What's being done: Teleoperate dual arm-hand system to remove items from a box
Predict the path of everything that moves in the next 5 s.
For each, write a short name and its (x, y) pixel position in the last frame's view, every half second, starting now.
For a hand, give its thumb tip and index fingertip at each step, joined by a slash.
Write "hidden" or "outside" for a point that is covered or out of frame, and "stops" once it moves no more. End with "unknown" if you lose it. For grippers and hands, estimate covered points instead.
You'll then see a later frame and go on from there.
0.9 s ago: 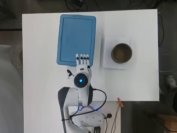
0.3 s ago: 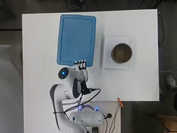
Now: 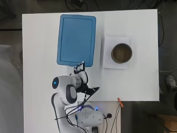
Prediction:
blue plastic lid: (77, 40) (77, 40) (77, 40) (76, 40) (75, 39) (74, 37) (72, 35) (60, 47) (31, 83) stops
five-fingered robot hand: (71, 74)/(75, 68) (74, 69)/(77, 62) (76, 64)/(78, 57) (75, 64)/(78, 58) (75, 63)/(76, 58) (71, 60)/(71, 57) (68, 58)/(66, 55) (56, 65)/(53, 63) (46, 76)/(44, 68) (72, 56)/(77, 46) (76, 48)/(83, 38)

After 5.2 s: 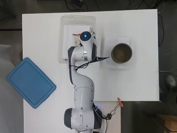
red and white snack packet: (79, 41) (79, 41) (79, 41) (78, 41) (77, 41) (76, 40) (92, 48) (124, 59) (134, 57) (127, 55) (121, 53)
five-fingered robot hand: (78, 44)/(85, 34) (72, 45)/(79, 37) (75, 43)/(82, 37) (75, 43)/(81, 36) (74, 43)/(79, 36) (74, 43)/(78, 36) (90, 52)/(95, 46) (122, 63)/(127, 59) (133, 62)/(140, 56) (133, 61)/(141, 53) (132, 60)/(142, 50)

